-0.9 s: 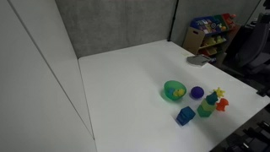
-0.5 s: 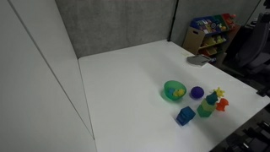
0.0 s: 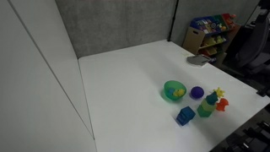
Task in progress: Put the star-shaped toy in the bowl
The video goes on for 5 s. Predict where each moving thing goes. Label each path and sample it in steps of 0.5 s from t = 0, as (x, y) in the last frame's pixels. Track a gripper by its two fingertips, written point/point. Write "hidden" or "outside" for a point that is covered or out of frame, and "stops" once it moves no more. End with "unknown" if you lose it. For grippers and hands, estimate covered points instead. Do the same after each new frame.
gripper: outside/(260, 24) (260, 30)/(246, 29) (250, 39)/(235, 38) (244, 50)/(229, 50) (238, 64)/(223, 64) (234, 73)/(220, 73) (234, 75)/(220, 76) (235, 83)/(221, 83) (231, 90)/(218, 91) (228, 93)/(215, 93) (224, 93)/(216, 94)

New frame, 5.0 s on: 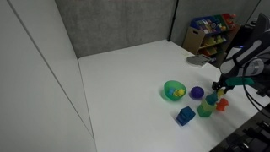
yellow star-shaped toy: (219, 92) (214, 80) (203, 75) (190, 78) (181, 83) (172, 85) stops
gripper: (224, 93)/(216, 94) (218, 83)/(211, 83) (207, 74)/(201, 75) (193, 79)/(188, 81) (185, 83)/(179, 84) (186, 80)/(176, 83) (193, 73)/(182, 75) (210, 59)/(197, 61) (242, 50)/(228, 53) outside/(256, 34) unknown

